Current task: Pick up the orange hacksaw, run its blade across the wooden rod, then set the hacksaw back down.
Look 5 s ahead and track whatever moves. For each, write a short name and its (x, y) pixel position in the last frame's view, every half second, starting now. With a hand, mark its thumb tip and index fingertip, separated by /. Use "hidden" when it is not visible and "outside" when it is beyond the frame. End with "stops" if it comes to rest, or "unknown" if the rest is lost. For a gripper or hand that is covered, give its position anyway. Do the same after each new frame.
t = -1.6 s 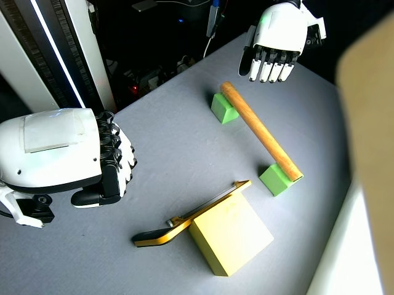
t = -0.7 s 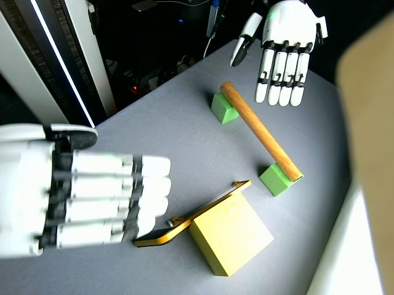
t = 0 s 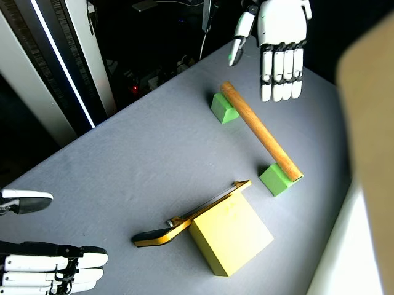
left robot hand: (52, 198)/(107, 255) (57, 203)/(111, 254) (62, 209)/(115, 254) (73, 214)/(125, 253) (93, 218)/(145, 254) (112, 223)/(164, 255) (119, 226)/(172, 259) (137, 217)/(188, 253) (148, 214)/(199, 255) (160, 211)/(208, 250) (164, 211)/(211, 249)
right robot hand: (230, 66)/(265, 101) (223, 55)/(258, 91) (216, 45)/(251, 81) (209, 40)/(242, 76) (202, 42)/(231, 80) (197, 46)/(221, 84) (198, 57)/(223, 93) (195, 60)/(219, 96) stops

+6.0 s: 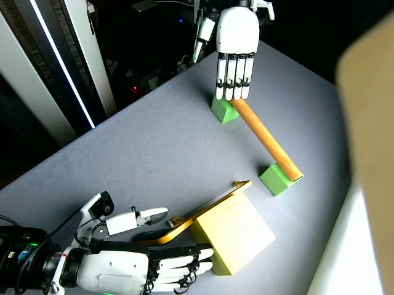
orange hacksaw: (188, 218) (187, 214) (185, 210) (183, 205) (182, 198) (179, 194) (189, 190) (206, 176) (222, 159) (237, 144) (242, 138)
left robot hand: (168, 211)/(214, 250) (170, 209)/(203, 234) (172, 207)/(193, 219) (173, 203)/(183, 204) (169, 196)/(178, 196) (168, 189)/(175, 192) (173, 185)/(181, 190) (190, 170)/(198, 175) (209, 152)/(217, 155) (225, 137)/(233, 139) (230, 132)/(238, 135)

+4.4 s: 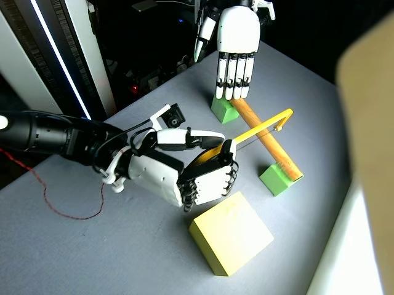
orange hacksaw: (236, 146) (241, 140) (246, 133) (259, 123) (267, 113) (265, 111) (251, 126) (235, 140) (201, 156) (167, 165) (161, 154)
left robot hand: (224, 138)/(232, 140) (229, 133)/(237, 136) (233, 128)/(242, 132) (246, 120)/(255, 123) (258, 110)/(266, 112) (256, 109)/(265, 110) (239, 126)/(248, 128) (221, 139)/(230, 140) (190, 152)/(198, 154) (156, 162)/(163, 163) (147, 153)/(154, 154)

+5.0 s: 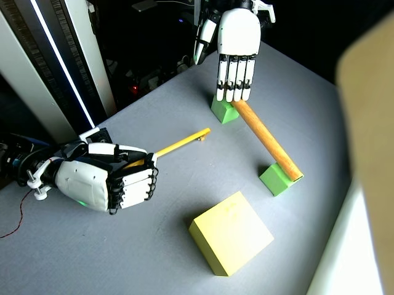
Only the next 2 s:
orange hacksaw: (161, 154) (161, 151) (175, 165) (181, 174) (181, 174)
left robot hand: (147, 153)/(154, 154) (147, 150)/(156, 153) (146, 137)/(179, 175) (139, 132)/(171, 197) (141, 123)/(190, 179)

